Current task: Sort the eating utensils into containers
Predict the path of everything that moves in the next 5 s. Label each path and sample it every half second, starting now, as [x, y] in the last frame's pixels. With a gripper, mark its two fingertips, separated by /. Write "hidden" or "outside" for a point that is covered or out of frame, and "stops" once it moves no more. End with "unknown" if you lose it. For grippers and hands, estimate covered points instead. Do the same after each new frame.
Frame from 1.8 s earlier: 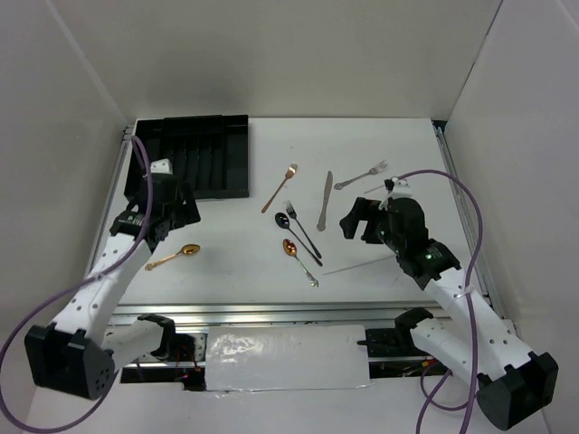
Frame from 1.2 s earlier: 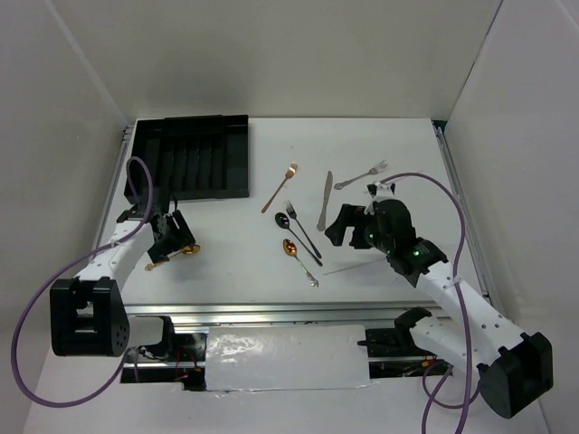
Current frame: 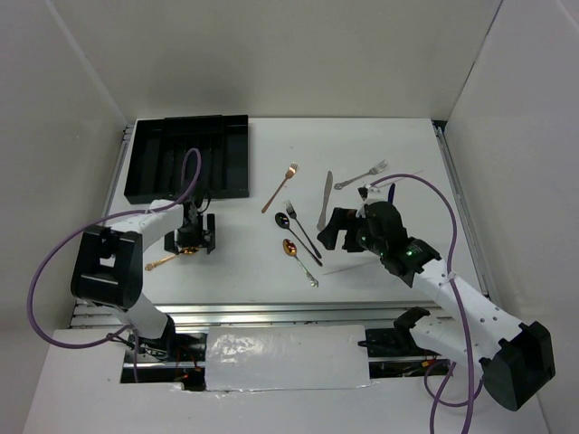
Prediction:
gold spoon: [175, 256] [174, 252] [173, 246] [172, 242] [172, 242] [172, 242] [172, 242] [176, 244] [185, 243] [192, 228] [159, 189]
robot's left gripper: [178, 253]/[207, 251] [176, 250]/[189, 246] [187, 254]/[187, 254] [179, 229]/[197, 226] [175, 220]/[199, 225] [174, 231]/[197, 236] [173, 230]/[192, 233] [179, 230]/[194, 233] [190, 235]/[202, 237] [198, 212]/[209, 214] [154, 165]/[167, 166]
robot's right gripper: [319, 235]/[345, 236] [316, 237]/[343, 238] [317, 237]/[344, 238] [316, 239]/[342, 240] [312, 244]/[338, 245] [310, 248]/[336, 247] [307, 250]/[333, 249] [306, 249]/[332, 249] [306, 249]/[332, 249] [309, 244]/[336, 245] [326, 231]/[353, 237]

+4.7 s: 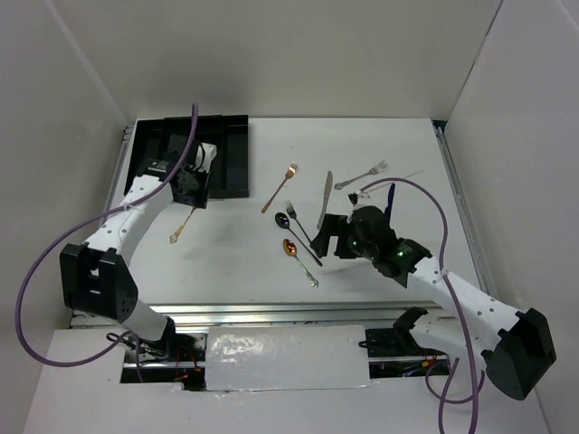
gold spoon: [187, 219] [146, 176] [141, 166] [136, 168] [148, 172] [149, 173] hidden hidden hidden hidden hidden
robot's left gripper: [192, 203]/[204, 205] [149, 156]/[162, 157] [143, 147]/[155, 147] [135, 150]/[146, 149] [132, 156]/[158, 152] [147, 155]/[178, 149] [152, 213]/[181, 206] [153, 205]/[181, 196] [152, 206]/[183, 198] [162, 211]/[192, 203] [163, 212]/[193, 205]
robot's right gripper: [312, 244]/[338, 245] [328, 229]/[355, 235] [328, 240]/[357, 249] [327, 234]/[357, 243] [335, 232]/[366, 240] [317, 246]/[347, 247] [293, 274]/[316, 268] [279, 268]/[303, 262] [280, 271]/[303, 264] [283, 271]/[305, 265] [283, 272]/[293, 269]

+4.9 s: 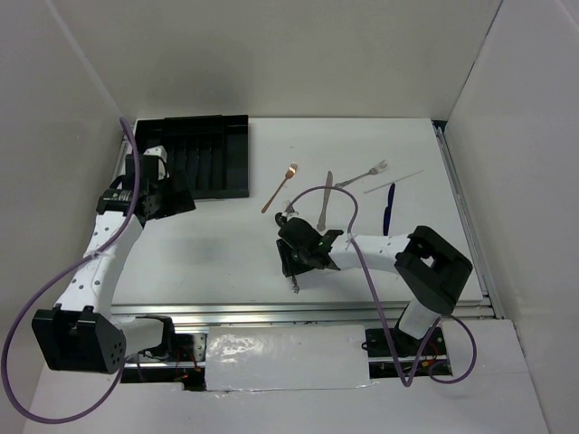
gold spoon with silver handle: [291, 264] [289, 262] [289, 262] [289, 262] [269, 252] [218, 210] [159, 161] [143, 165] [139, 170] stops
robot's left gripper: [163, 212]/[192, 204] [199, 225]/[226, 223] [271, 255]/[297, 259] [285, 263]/[301, 264] [281, 261]/[281, 261] [230, 209]/[230, 209] [160, 151]/[160, 151] [137, 158]/[137, 158] [132, 161]/[145, 160] [207, 165]/[220, 164] [273, 230]/[290, 227]
robot's right gripper: [284, 271]/[295, 268] [277, 260]/[303, 252] [351, 229]/[377, 234] [350, 234]/[376, 239] [348, 236]/[374, 241] [346, 236]/[371, 241] [346, 227]/[370, 233] [348, 218]/[373, 227] [348, 216]/[373, 227] [347, 220]/[372, 230] [346, 228]/[371, 234]

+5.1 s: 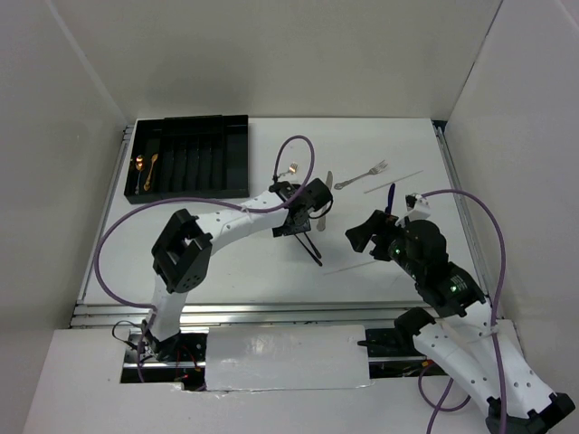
black spoon: [296, 236] [296, 236] [287, 233] [232, 214] [178, 183] [145, 165] hidden hidden [145, 168] stops
robot's left gripper: [279, 231]/[295, 228] [288, 240]/[302, 235] [294, 238]/[296, 237] [248, 240]/[248, 240] [167, 166]/[167, 166] [148, 150]/[148, 150] [145, 160]/[153, 160] [126, 144]/[143, 143] [185, 200]/[206, 199] [156, 215]/[186, 207] [202, 225]/[231, 223]
robot's right gripper: [347, 231]/[372, 237] [350, 240]/[374, 245] [349, 243]/[373, 246] [348, 244]/[373, 248] [339, 243]/[364, 247] [339, 229]/[366, 235] [337, 227]/[364, 234] [335, 225]/[363, 231] [315, 235]/[344, 238] [325, 235]/[355, 238] [344, 227]/[374, 233]

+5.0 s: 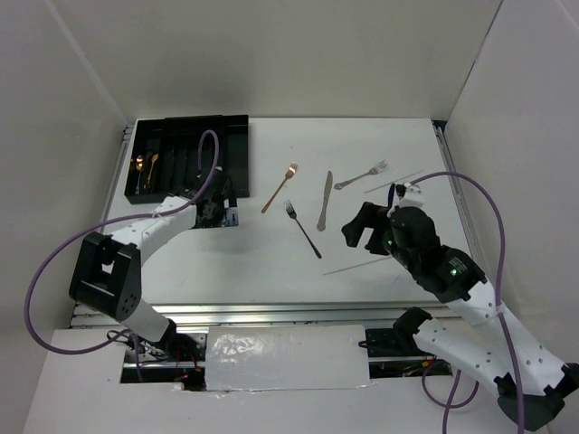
black fork: [301, 227] [301, 227] [301, 227] [301, 228] [301, 229] [291, 225] [236, 167] [231, 166] hidden [232, 168] [232, 168]
robot's left gripper: [202, 225]/[231, 223] [228, 224]/[255, 218] [292, 210]/[314, 203] [294, 222]/[310, 217] [297, 224]/[300, 223] [290, 220]/[290, 220] [232, 154]/[232, 154] [224, 153]/[231, 152] [248, 146]/[266, 148] [274, 176]/[293, 183] [274, 180]/[283, 183]
robot's right gripper: [344, 227]/[374, 233] [345, 232]/[376, 237] [351, 224]/[382, 230] [349, 233]/[380, 239] [348, 235]/[379, 241] [356, 228]/[388, 233] [347, 227]/[379, 231] [340, 230]/[371, 234] [341, 226]/[373, 232] [346, 228]/[377, 235] [344, 231]/[375, 237]

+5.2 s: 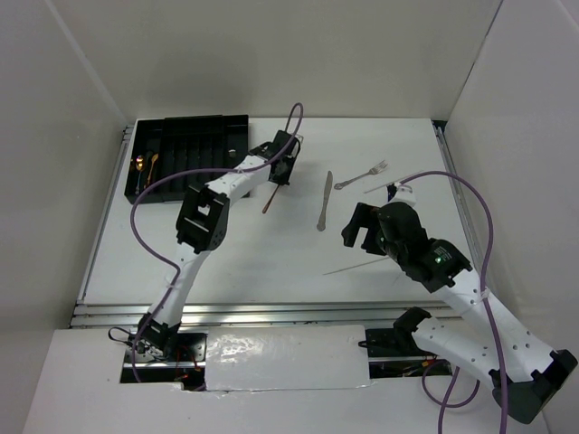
copper fork: [279, 187] [261, 177] [232, 156] [241, 163] stops
robot's left gripper: [281, 182]/[281, 182] [260, 152]/[260, 152] [231, 143]/[231, 143] [229, 151]/[246, 147] [308, 175]/[330, 179] [307, 206]/[326, 211] [314, 205]/[324, 207] [314, 206]/[314, 206] [288, 202]/[288, 202] [304, 187]/[322, 199] [309, 202]/[318, 208]
robot's right gripper: [344, 231]/[375, 237] [346, 230]/[377, 236] [341, 231]/[372, 237] [341, 231]/[372, 237] [354, 233]/[383, 242] [354, 240]/[383, 248] [352, 244]/[381, 252] stops

